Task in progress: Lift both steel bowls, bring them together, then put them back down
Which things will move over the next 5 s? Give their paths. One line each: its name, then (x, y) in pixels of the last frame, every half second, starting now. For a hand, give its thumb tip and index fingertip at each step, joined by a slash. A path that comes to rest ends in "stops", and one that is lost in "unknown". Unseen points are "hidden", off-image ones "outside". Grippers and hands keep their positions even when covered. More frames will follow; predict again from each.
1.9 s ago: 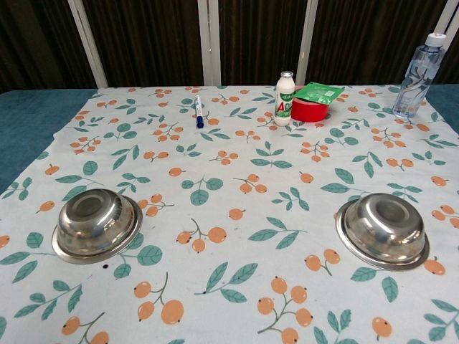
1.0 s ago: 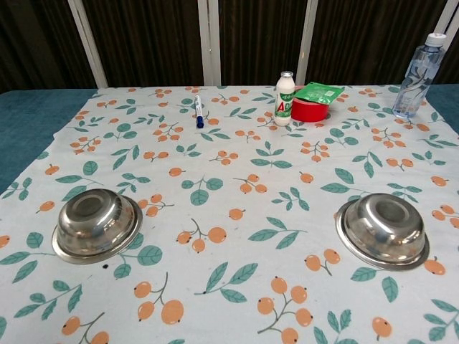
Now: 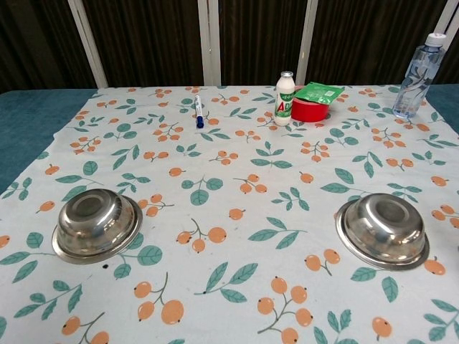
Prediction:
steel bowl: (383, 231) (383, 231) (383, 231) (383, 232) (380, 232) (379, 232) (378, 231) (386, 225) (395, 211) (401, 199) (408, 193)
left robot hand: outside outside outside outside outside outside outside outside outside (28, 248)/(80, 166) (74, 258)/(124, 184)
right robot hand: outside (436, 260)/(381, 180) (385, 252)/(344, 182) (389, 250)/(350, 188) (387, 253)/(352, 193) (385, 254)/(352, 197) (384, 254)/(351, 198) (393, 247)/(358, 191) (403, 232)/(367, 176) (409, 219)/(374, 163) (416, 214)/(381, 158)

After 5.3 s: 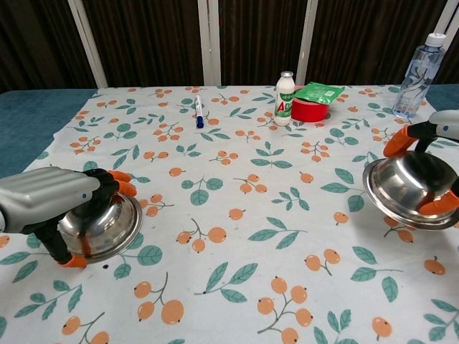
steel bowl: (98, 226) (96, 225) (96, 224) (96, 225) (93, 224) (92, 217) (98, 189) (97, 135) (98, 72) (133, 31) (174, 25)
steel bowl: (414, 190) (416, 187) (419, 184) (421, 181) (423, 180) (425, 177) (419, 163) (403, 126) (409, 58) (413, 9) (382, 15)
left robot hand: (85, 263)/(135, 193) (85, 261)/(131, 194) (85, 256)/(130, 190) (85, 259)/(131, 196) (85, 257)/(126, 196) (87, 248)/(124, 189) (94, 221)/(127, 158) (96, 167)/(122, 98) (99, 102)/(120, 33) (138, 55)/(148, 0) (186, 41)/(185, 0)
right robot hand: (420, 211)/(386, 154) (422, 208)/(388, 151) (425, 205)/(390, 149) (426, 202)/(393, 146) (428, 200)/(395, 145) (430, 197)/(396, 142) (424, 183)/(392, 127) (408, 143)/(385, 89) (412, 71)/(394, 33) (418, 11)/(403, 0) (394, 5)/(386, 0)

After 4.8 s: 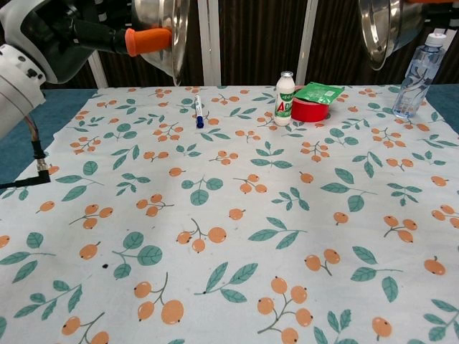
steel bowl: (162, 25) (193, 25) (207, 26) (225, 33) (244, 42) (219, 26) (186, 26) (247, 42) (240, 37) (161, 59) (135, 138)
steel bowl: (392, 11) (368, 21) (354, 19) (331, 27) (300, 37) (311, 32) (330, 32) (290, 39) (296, 27) (362, 68) (391, 139)
left robot hand: (171, 38)/(172, 0) (208, 46)/(204, 0) (224, 54)/(223, 0) (242, 64)/(245, 0) (262, 75)/(265, 0) (239, 57)/(237, 0) (206, 59)/(201, 0) (271, 75)/(267, 0) (257, 76)/(262, 0) (159, 107)/(179, 5) (126, 172)/(161, 106)
right robot hand: (404, 0)/(394, 0) (379, 13)/(372, 0) (363, 9)/(358, 0) (337, 21)/(329, 0) (305, 33)/(306, 0) (323, 25)/(323, 0) (344, 26)/(341, 0) (298, 37)/(300, 0) (306, 11)/(310, 0) (370, 80)/(355, 20) (402, 155)/(373, 101)

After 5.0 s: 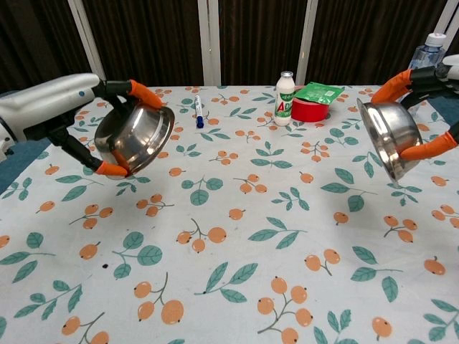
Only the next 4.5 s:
steel bowl: (135, 138) (123, 181) (118, 187) (110, 193) (105, 200) (95, 209) (83, 206) (93, 221) stops
steel bowl: (391, 139) (399, 162) (415, 171) (424, 186) (422, 205) (404, 221) stops
left robot hand: (126, 172)/(161, 106) (113, 207)/(150, 153) (109, 213)/(146, 161) (100, 219)/(140, 169) (95, 228)/(139, 178) (84, 238)/(137, 176) (70, 236)/(130, 167) (76, 227)/(133, 157) (0, 168)/(39, 92) outside
right robot hand: (402, 155)/(373, 101) (410, 186)/(379, 128) (431, 195)/(392, 138) (444, 212)/(396, 155) (442, 230)/(391, 173) (442, 231)/(385, 168) (450, 224)/(392, 155) (451, 221)/(394, 140) outside outside

